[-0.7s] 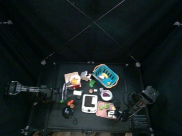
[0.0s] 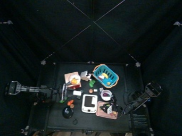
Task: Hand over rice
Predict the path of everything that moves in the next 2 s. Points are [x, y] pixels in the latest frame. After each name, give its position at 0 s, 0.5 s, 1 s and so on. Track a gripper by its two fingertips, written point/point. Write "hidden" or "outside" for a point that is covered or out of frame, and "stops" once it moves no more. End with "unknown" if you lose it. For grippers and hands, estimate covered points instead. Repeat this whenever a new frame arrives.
white rice block: [77, 93] [77, 93] [77, 95] [80, 99] [83, 100]
robot's left gripper: [75, 91]/[74, 97] [75, 91]/[74, 97] [75, 95]/[74, 101] [81, 98]/[79, 104] [82, 98]/[80, 104]
robot's right gripper: [99, 106]/[102, 103] [95, 100]/[97, 94] [94, 99]/[95, 93] [90, 103]/[90, 96] [87, 104]/[88, 97]

